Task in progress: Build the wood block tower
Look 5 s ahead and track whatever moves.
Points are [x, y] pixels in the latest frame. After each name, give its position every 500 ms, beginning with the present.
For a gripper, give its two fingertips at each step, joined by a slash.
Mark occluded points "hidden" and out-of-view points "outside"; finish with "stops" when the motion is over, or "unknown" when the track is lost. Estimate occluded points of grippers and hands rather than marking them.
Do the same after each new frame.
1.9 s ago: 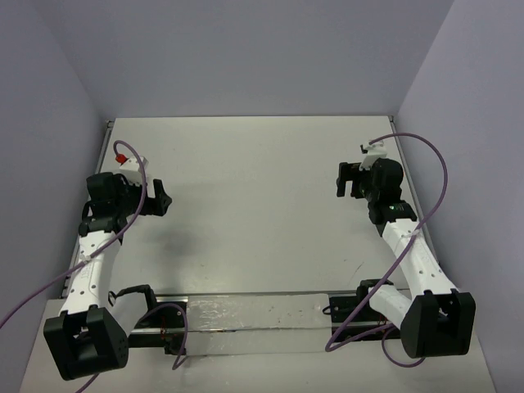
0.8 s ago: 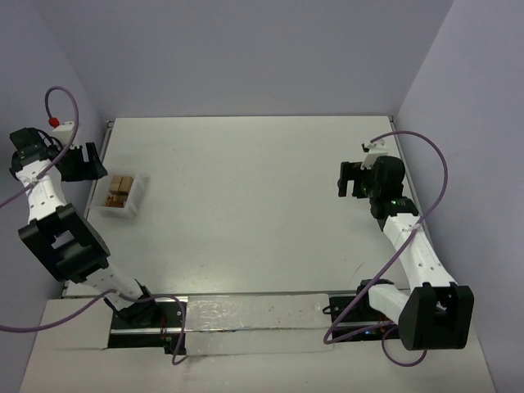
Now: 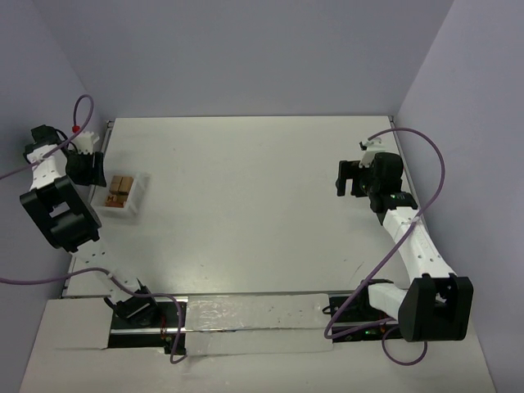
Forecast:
translucent white plastic bin: [120, 195] [120, 195] [120, 195] [120, 195] [129, 188] [166, 183] [199, 178] [211, 173] [216, 172] [217, 179] [212, 182]
long brown wood block: [115, 184] [115, 184] [115, 184] [116, 185] [126, 176] [168, 171] hidden hidden hidden hidden [247, 197]
long brown wood block: [125, 185] [125, 185] [125, 185] [126, 186] [136, 179] [177, 175] hidden hidden hidden hidden hidden
reddish triangular wood block: [115, 203] [115, 203] [115, 203] [113, 204] [121, 198] [160, 194] hidden hidden hidden hidden hidden
light wood cube: [111, 199] [111, 199] [111, 199] [111, 200] [119, 190] [155, 182] hidden hidden [204, 184] hidden hidden
light wood cube: [122, 199] [122, 199] [122, 199] [121, 200] [132, 198] [169, 192] hidden hidden [228, 223] [256, 268] [263, 287]
robot's left gripper: [90, 184]/[106, 185] [97, 188]/[107, 189] [102, 189]/[107, 190] [104, 191]/[107, 192] [110, 188]/[112, 189] [155, 164]/[156, 165] [190, 166]/[192, 168] [200, 162]/[200, 164] [216, 163]/[215, 164] [224, 173]/[223, 174] [223, 180]/[223, 181]
robot's right gripper: [337, 183]/[364, 180] [337, 183]/[364, 181] [336, 183]/[363, 181] [337, 183]/[364, 181] [337, 183]/[364, 181] [337, 182]/[364, 180] [339, 181]/[366, 179] [351, 178]/[380, 180] stops

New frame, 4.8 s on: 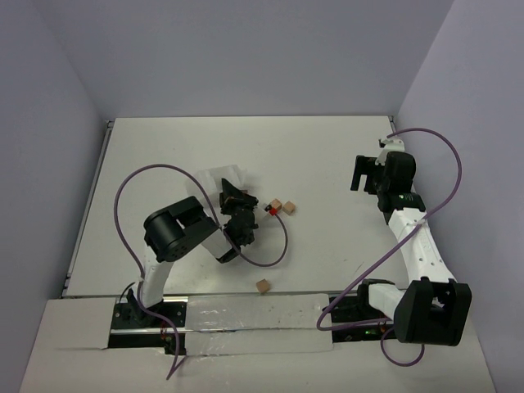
translucent white plastic bin: [217, 186] [205, 176] [194, 165] [189, 160] [177, 165] [127, 167] [125, 188] stops
robot's left gripper: [224, 179]/[223, 180] [223, 180]/[222, 181] [215, 168]/[214, 170] [189, 136]/[189, 138] [171, 155]/[172, 157] [109, 169]/[111, 169] [110, 183]/[112, 183] [103, 185]/[118, 183] [131, 132]/[153, 141] [230, 177]/[236, 194] [244, 192]/[256, 206]
robot's right gripper: [355, 178]/[383, 180] [354, 178]/[383, 180] [354, 178]/[383, 180] [354, 178]/[383, 180] [353, 178]/[381, 180] [347, 181]/[374, 181] [344, 184]/[371, 183] stops

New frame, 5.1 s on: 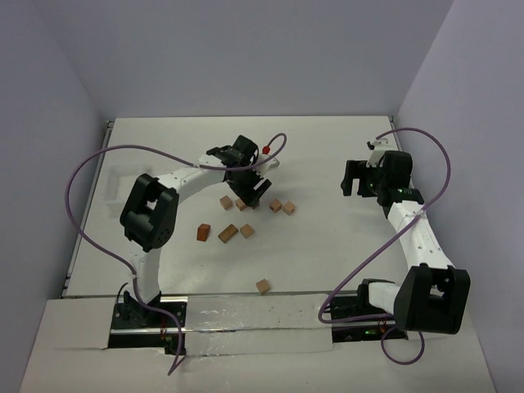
long brown wood block: [251, 199] [251, 199] [249, 200] [233, 212] [234, 209] [239, 209] [244, 209] [247, 207] stops
light wood cube: [226, 202] [226, 202] [226, 202] hidden [215, 203] stops
light wood cube: [242, 203] [242, 203] [240, 204] [223, 215] [216, 218] stops
robot's left gripper: [243, 192]/[255, 206] [244, 191]/[257, 204] [245, 194]/[256, 205] [229, 208]/[237, 221] [231, 198]/[235, 213] [238, 203]/[240, 218] [243, 203]/[244, 217] [248, 201]/[248, 216] [249, 198]/[249, 220] [245, 158]/[249, 184] [216, 189]/[224, 203]

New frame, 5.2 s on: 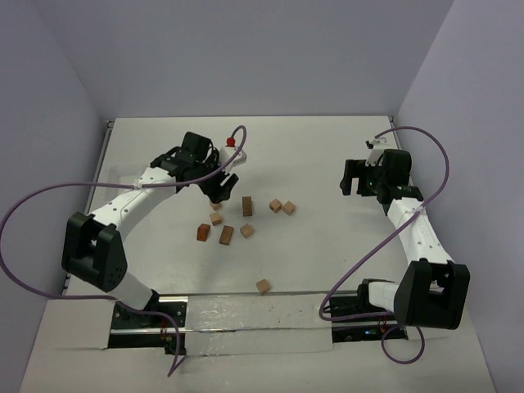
light wood cube: [215, 203] hidden [215, 203] [215, 202] [216, 205] [216, 205] [216, 205] [216, 205] [216, 205] hidden [232, 187]
robot's left gripper: [219, 183]/[229, 198] [213, 193]/[219, 208] [213, 193]/[218, 204] [211, 195]/[215, 204] [209, 206]/[212, 213] [205, 198]/[212, 216] [201, 186]/[209, 208] [215, 199]/[224, 214] [213, 200]/[222, 211] [216, 194]/[222, 199] [228, 181]/[236, 182]

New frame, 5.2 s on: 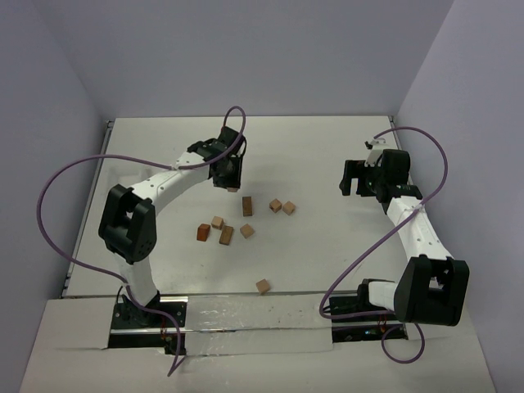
light wood cube: [232, 187] [244, 195] [246, 198] [246, 192] [249, 190] [246, 193] [246, 195] stops
robot's left gripper: [228, 187]/[237, 188] [243, 200]/[251, 201] [242, 199]/[250, 200] [243, 188]/[252, 188] [244, 193]/[252, 192] [243, 193]/[251, 192] [241, 196]/[249, 195] [241, 199]/[250, 198] stops

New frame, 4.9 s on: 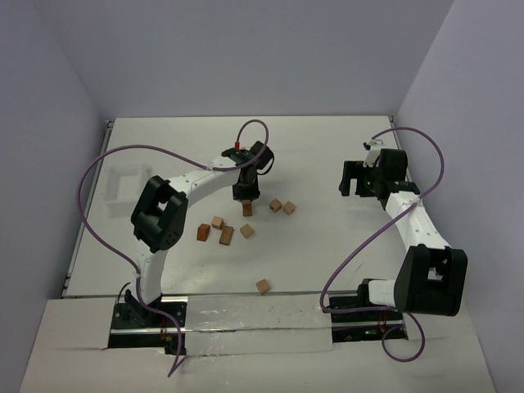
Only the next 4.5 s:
robot's left gripper: [242, 200]/[250, 200] [242, 200]/[250, 200] [242, 200]/[250, 199] [238, 200]/[256, 201] [227, 180]/[247, 181] [189, 186]/[207, 185] [184, 184]/[202, 183] [183, 184]/[201, 183] [171, 183]/[190, 181] [161, 180]/[180, 177]
robot's right gripper: [340, 187]/[365, 187] [340, 187]/[365, 187] [340, 187]/[365, 187] [340, 187]/[365, 187] [332, 188]/[356, 186] [286, 210]/[304, 200] [285, 213]/[299, 204] [287, 210]/[295, 205] [257, 213]/[268, 210] [239, 221]/[250, 219]

